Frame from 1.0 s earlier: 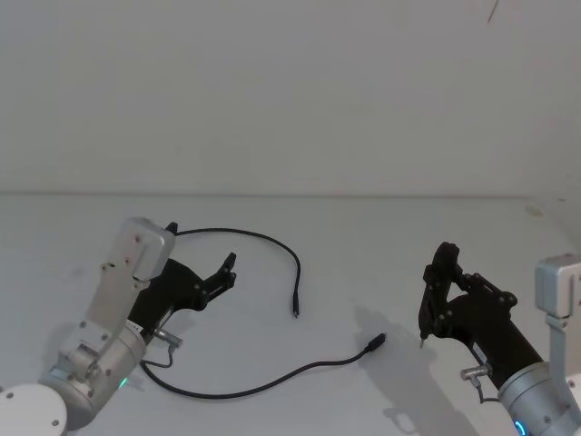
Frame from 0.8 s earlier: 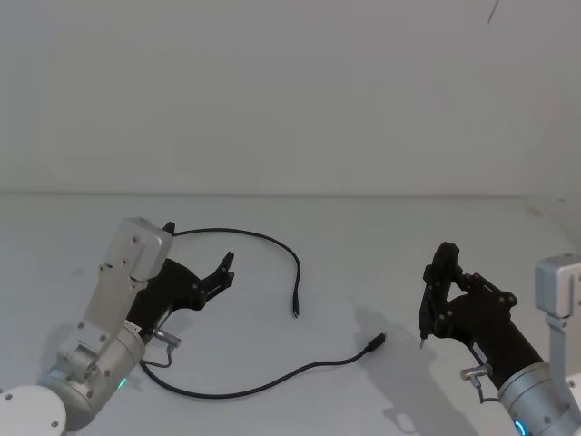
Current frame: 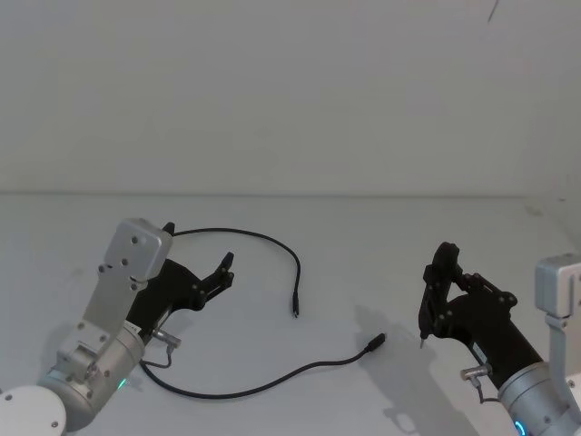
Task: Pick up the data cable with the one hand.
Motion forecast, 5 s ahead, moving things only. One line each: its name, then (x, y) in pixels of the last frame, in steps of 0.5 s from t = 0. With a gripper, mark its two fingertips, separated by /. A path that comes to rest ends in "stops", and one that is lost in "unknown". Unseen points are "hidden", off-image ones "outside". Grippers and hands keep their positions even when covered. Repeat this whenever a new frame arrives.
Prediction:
robot's left gripper: (174, 222)/(232, 253) (174, 222)/(232, 253) (174, 222)/(232, 253) (173, 226)/(227, 262) (187, 240)/(232, 287) (229, 268)/(265, 318) (256, 293)/(290, 343) (280, 308)/(312, 357) (290, 326)/(322, 374) (298, 340)/(319, 371) (304, 352)/(311, 361)

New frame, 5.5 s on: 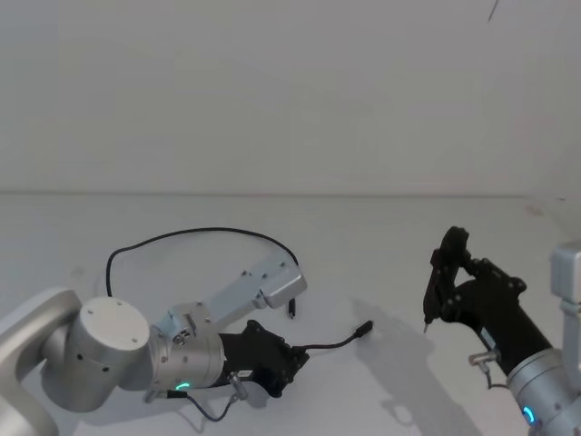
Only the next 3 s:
black data cable: (224, 302) (222, 295) (221, 290) stops
black electric screwdriver: (443, 274) (447, 250) (445, 234) (430, 231) (420, 231) (413, 234) (408, 236)
robot's left gripper: (306, 353)/(308, 356) (301, 337)/(303, 341) (297, 329)/(299, 333) stops
robot's right gripper: (439, 249)/(457, 245) (448, 219)/(466, 215) (444, 206)/(461, 204) (429, 202)/(445, 200) (418, 204)/(434, 202) (413, 206)/(428, 204) (406, 209)/(421, 207)

